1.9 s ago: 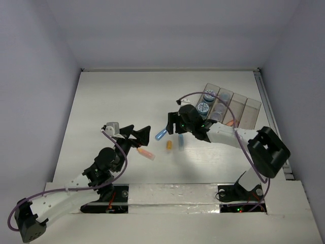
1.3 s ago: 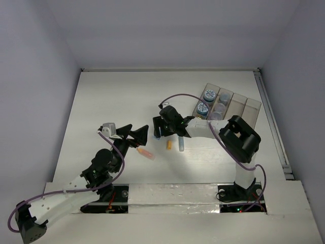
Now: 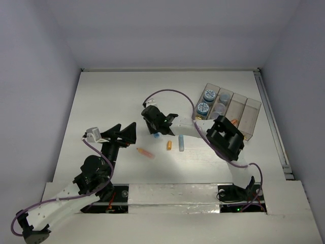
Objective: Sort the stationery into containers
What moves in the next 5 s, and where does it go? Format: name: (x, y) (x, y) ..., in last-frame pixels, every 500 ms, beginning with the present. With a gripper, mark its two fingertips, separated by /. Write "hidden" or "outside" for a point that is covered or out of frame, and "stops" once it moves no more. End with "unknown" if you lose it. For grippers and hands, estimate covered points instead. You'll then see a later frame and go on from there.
blue correction tape: (159, 132) (198, 119) (231, 114) (231, 119) (226, 119) stops
blue highlighter body: (181, 142) (181, 142) (181, 142) (181, 142) (181, 142) (181, 141) (181, 140) (175, 131) (167, 119) (161, 122) (158, 124)
left gripper: (121, 124)/(136, 123) (131, 125)/(147, 126) (140, 126)/(156, 129) (141, 126)/(156, 129) (143, 127)/(159, 130) (146, 128)/(160, 131) (148, 129)/(162, 132) (152, 130)/(165, 135) (157, 133)/(168, 139) (155, 129)/(166, 133) (155, 127)/(162, 129)
right gripper: (152, 134)/(159, 132) (194, 120)/(200, 121) (228, 114)/(234, 117) (227, 117)/(234, 121) (223, 115)/(232, 122) (203, 127)/(211, 130) (184, 138)/(191, 139) (172, 132)/(179, 133) (164, 115)/(171, 122) (157, 118)/(165, 124) (154, 120)/(161, 127)

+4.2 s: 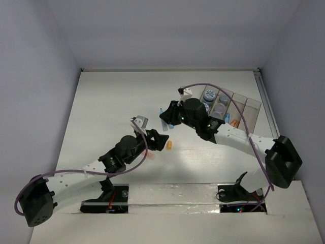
blue highlighter body: (163, 120) (160, 122) (156, 125) (152, 125) (148, 125) (148, 126) (147, 127) (148, 127) (148, 127) (147, 126) (142, 124)
left gripper: (156, 130)/(169, 136) (155, 128)/(165, 132) (154, 127)/(161, 129) (150, 127)/(157, 129) (146, 127)/(152, 129) (145, 128)/(152, 129) (145, 129)/(151, 130) (145, 129)/(152, 130) (145, 129)/(152, 131) (144, 129)/(151, 130) (140, 127)/(147, 128)
right gripper: (159, 116)/(167, 123) (156, 119)/(164, 125) (154, 122)/(161, 128) (160, 127)/(167, 133) (165, 133)/(172, 138) (168, 131)/(174, 134) (172, 128)/(175, 131) (172, 124)/(175, 126) (172, 119)/(176, 121) (169, 120)/(177, 118) (167, 124)/(174, 123)

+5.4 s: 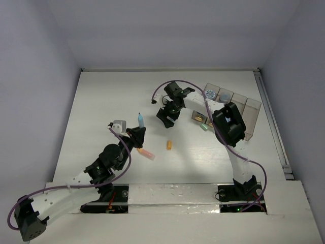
blue highlighter body: (141, 124) (140, 124) (141, 124) (148, 128) (153, 130) (154, 129) (153, 129) (152, 129) stops
blue highlighter cap: hidden (171, 121) (176, 122) (171, 107) (159, 109) (151, 111) (151, 112) (151, 113) (151, 114) (150, 116) (150, 120)
left gripper: (139, 127)/(146, 128) (138, 127)/(145, 127) (139, 127)/(146, 128) (146, 130)/(152, 132) (150, 132)/(156, 134) (151, 131)/(157, 133) (150, 131)/(156, 133) (149, 131)/(155, 133) stops
right gripper: (167, 128)/(174, 125) (168, 124)/(174, 122) (173, 124)/(178, 121) (168, 104)/(173, 110) (156, 105)/(162, 112) (148, 107)/(155, 115) (148, 108)/(155, 115) (148, 109)/(154, 116) (148, 110)/(154, 117) (146, 112)/(153, 119) (147, 116)/(153, 124)

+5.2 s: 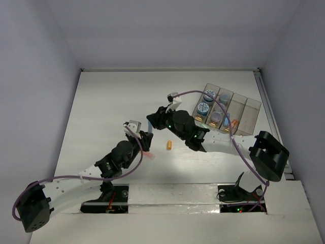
blue highlighter body: (150, 130) (150, 132) (150, 133) (151, 132) (151, 132) (150, 132) (154, 128) (195, 105) (249, 116) hidden hidden
blue highlighter cap: (150, 121) (150, 123) (151, 123) (151, 122) (152, 122) (151, 123) (154, 119) (198, 97) hidden hidden hidden
left gripper: (147, 132)/(153, 134) (147, 135)/(153, 137) (148, 135)/(154, 137) (149, 134)/(155, 136) (148, 133)/(154, 136) (146, 133)/(152, 137) (147, 124)/(157, 129) (140, 121)/(156, 129) (143, 127)/(158, 134) (141, 127)/(156, 133) (140, 127)/(156, 132)
right gripper: (147, 117)/(153, 125) (147, 120)/(153, 128) (147, 121)/(154, 127) (148, 121)/(154, 127) (149, 121)/(155, 127) (148, 121)/(154, 127) (151, 117)/(157, 123) (197, 92)/(200, 101) (248, 109)/(252, 114) (239, 113)/(244, 117) (228, 111)/(235, 115)

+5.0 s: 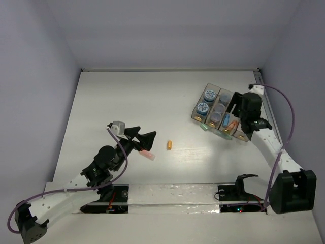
orange highlighter body: (146, 154) (146, 154) (146, 153) (146, 147) (150, 132) (148, 118) (146, 116) (146, 118) (145, 119) (147, 121) (149, 125)
left gripper: (140, 127)/(156, 132) (130, 123)/(146, 123) (121, 122)/(135, 118) (116, 124)/(129, 118) (123, 125)/(136, 122) (135, 125)/(150, 127) (140, 124)/(154, 127) (142, 124)/(153, 126) (143, 124)/(151, 125) (145, 125)/(153, 127) (147, 129)/(154, 130)
right gripper: (227, 111)/(235, 115) (168, 141)/(179, 140) (146, 153)/(155, 152) (143, 148)/(150, 151) (147, 133)/(153, 137) (144, 117)/(152, 123) (143, 115)/(151, 121) (142, 117)/(150, 122) (142, 119)/(150, 124) (145, 121)/(159, 130) (164, 132)/(175, 140)

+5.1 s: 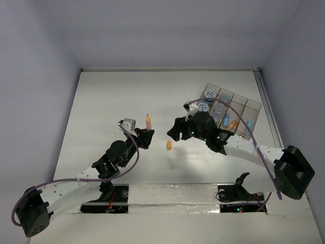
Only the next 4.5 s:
orange highlighter cap: (169, 145) (169, 145) (169, 146) (168, 147) (167, 141) (164, 131) (161, 120) (156, 111) (155, 116) (154, 118)
right gripper: (167, 133)/(177, 141) (167, 143)/(175, 145) (167, 145)/(173, 146) (165, 145)/(172, 146) (164, 138)/(170, 141) (161, 128)/(168, 132) (158, 116)/(164, 122) (154, 107)/(159, 115) (152, 110)/(158, 119) (150, 111)/(156, 121)

